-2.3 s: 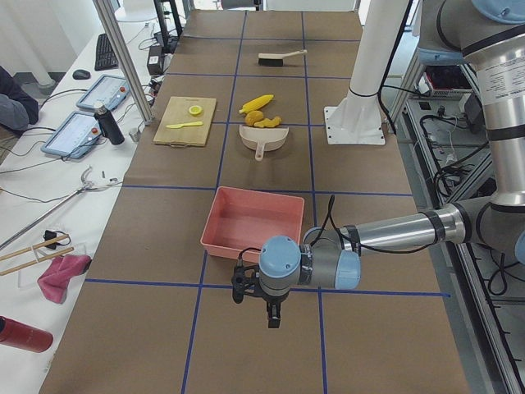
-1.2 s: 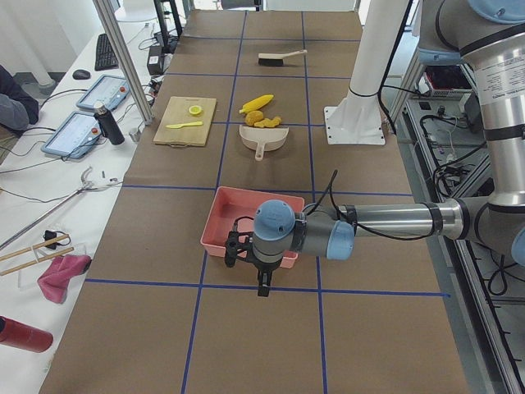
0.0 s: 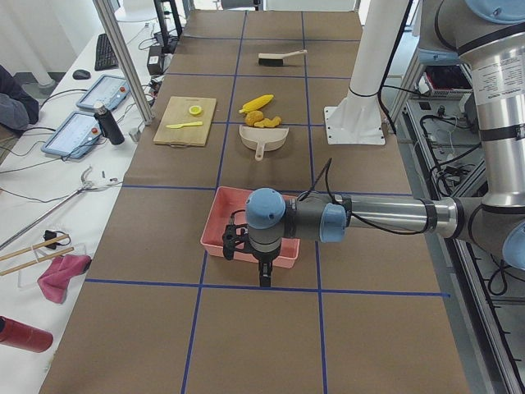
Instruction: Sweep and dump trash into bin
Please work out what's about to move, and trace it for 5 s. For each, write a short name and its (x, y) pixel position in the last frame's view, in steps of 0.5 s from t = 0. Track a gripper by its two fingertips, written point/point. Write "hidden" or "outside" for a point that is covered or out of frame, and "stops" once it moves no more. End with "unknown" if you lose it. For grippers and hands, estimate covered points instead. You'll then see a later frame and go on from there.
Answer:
hand brush with black bristles: (277, 58) (277, 58) (277, 58) (277, 58) (277, 58) (277, 58) (277, 58) (277, 58) (277, 58) (276, 56) (271, 49)
robot's left gripper: (266, 281)/(267, 251) (266, 282)/(267, 252) (267, 284)/(268, 254) (268, 286)/(268, 257) (267, 286)/(268, 257) (267, 285)/(267, 256) (265, 284)/(266, 254) (267, 289)/(267, 259) stops
robot's right gripper: (260, 15)/(262, 9) (260, 15)/(261, 9) (258, 12)/(259, 6) (263, 20)/(264, 14) (275, 34)/(276, 28) (284, 52)/(285, 45) (291, 58)/(291, 51) (296, 62)/(297, 55) (298, 64)/(299, 57) (299, 63)/(300, 60) (299, 60)/(299, 58)

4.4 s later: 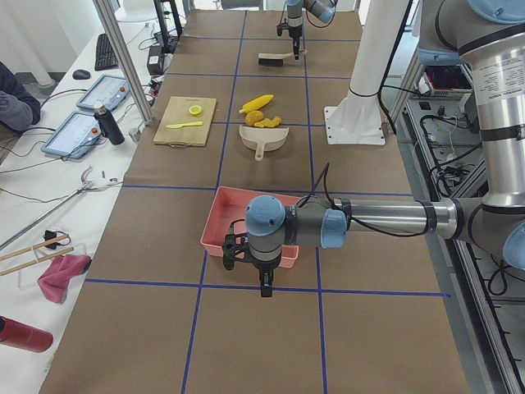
hand brush with black bristles: (277, 58) (273, 51) (268, 44) (263, 40) (259, 40) (258, 53) (258, 66) (259, 78) (259, 90) (260, 101) (261, 112)
yellow toy corn cob: (257, 103) (257, 103) (257, 103) (257, 103) (257, 103) (257, 103) (257, 103) (258, 104) (259, 104) (260, 108) (258, 119)
robot's left gripper: (266, 291)/(267, 261) (265, 291)/(265, 261) (257, 273)/(260, 245) (231, 214)/(245, 193) (231, 168)/(249, 154) (236, 151)/(257, 144) (239, 148)/(261, 149) (243, 157)/(264, 157) (248, 157)/(269, 157) (251, 157)/(271, 157) (252, 158)/(272, 158)
robot's right gripper: (299, 64)/(300, 59) (299, 62)/(300, 60) (295, 53)/(295, 52) (289, 42)/(289, 40) (284, 42)/(283, 39) (276, 50)/(275, 47) (280, 69)/(279, 65) (289, 80)/(289, 77) (288, 92)/(287, 88) (282, 105)/(282, 101) (284, 118)/(284, 114)

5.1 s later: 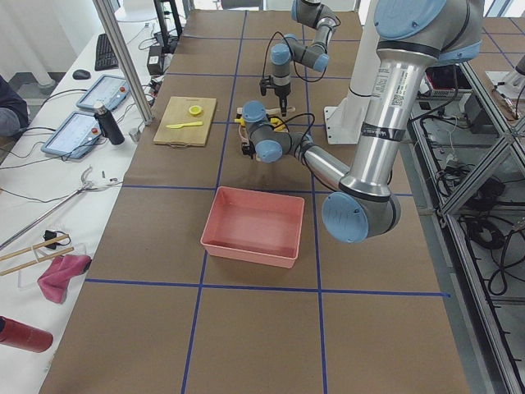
hand brush with black bristles: (261, 114) (271, 120) (280, 125) (280, 122) (279, 110) (278, 96) (270, 76) (262, 56) (260, 52) (260, 54) (262, 56)
beige dustpan: (263, 139) (263, 139) (263, 139) (263, 139) (263, 137) (262, 135) (246, 134) (229, 134) (234, 159) (247, 194) (257, 218)
yellow toy corn cob: (258, 121) (258, 126) (258, 130) (258, 129) (258, 127) (257, 124) (239, 122) (222, 120) (225, 147) (236, 185) (244, 209)
orange-brown toy potato: hidden hidden hidden hidden hidden hidden hidden (226, 131) (238, 158) (253, 196) (263, 219)
knobbly toy ginger root: (273, 126) (275, 129) (277, 131) (277, 131) (277, 129) (276, 127) hidden hidden hidden hidden (274, 195)
robot's left gripper: (252, 158)/(271, 158) (256, 157)/(267, 158) (258, 157)/(265, 157) (257, 156)/(265, 156) (257, 156)/(265, 156) (257, 151)/(264, 151) (254, 142)/(261, 142) (237, 146)/(245, 146) (242, 183)/(251, 180) (270, 221)/(278, 215) (294, 244)/(301, 236)
robot's right gripper: (285, 119)/(285, 116) (294, 128)/(294, 125) (301, 133)/(301, 130) (302, 129)/(302, 127) (301, 121)/(301, 118) (304, 99)/(304, 96) (294, 70)/(293, 68) (286, 56)/(285, 54) (281, 57)/(281, 54) (282, 59)/(283, 57) (287, 62)/(287, 60)

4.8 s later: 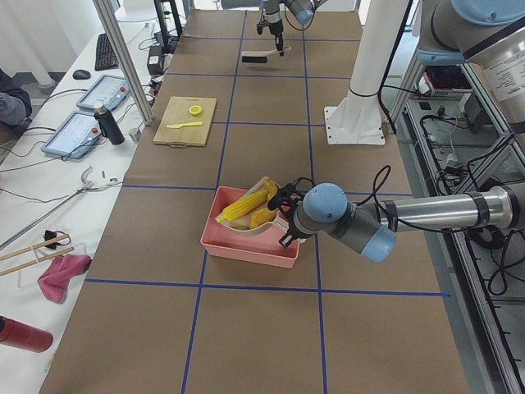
hand brush with black bristles: (261, 55) (264, 59) (268, 62) stops
beige dustpan: (255, 214) (259, 223) (263, 231) (265, 239) (266, 247) (261, 222) (256, 195) (252, 170) (254, 150) (260, 137) (262, 134)
yellow toy corn cob: (243, 207) (246, 211) (248, 216) (247, 220) (245, 223) (247, 221) (250, 218) stops
orange-brown toy potato: (262, 218) (265, 222) (267, 227) (263, 229) (256, 230) (250, 230) (244, 229) stops
knobbly toy ginger root: (272, 191) (277, 200) (282, 210) (277, 213) (267, 213) stops
robot's left gripper: (287, 237)/(294, 230) (296, 244)/(303, 236) (297, 244)/(305, 237) (301, 252)/(309, 244) (298, 254)/(307, 247) (294, 251)/(304, 245) (277, 223)/(289, 219) (257, 191)/(268, 191) (251, 171)/(259, 172) (253, 157)/(261, 157) (254, 148)/(262, 149)
robot's right gripper: (284, 60)/(285, 58) (290, 64)/(291, 62) (292, 66)/(292, 64) (292, 67)/(292, 63) (290, 66)/(290, 59) (269, 50)/(270, 42) (256, 24)/(255, 15) (260, 9)/(260, 2) (266, 10)/(266, 4) stops

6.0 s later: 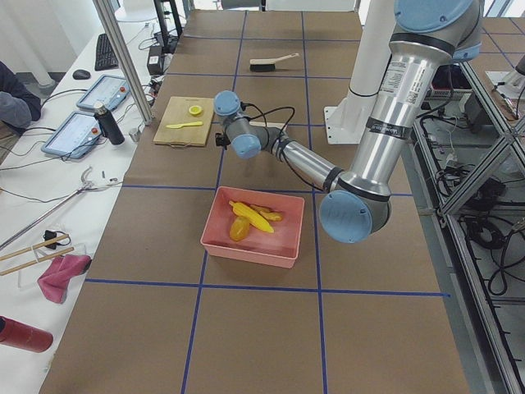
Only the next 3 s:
robot's left gripper: (228, 149)/(249, 148) (207, 202)/(228, 190) (205, 252)/(220, 228) (218, 276)/(221, 246) (222, 294)/(222, 263) (222, 296)/(222, 264) (224, 298)/(223, 266)

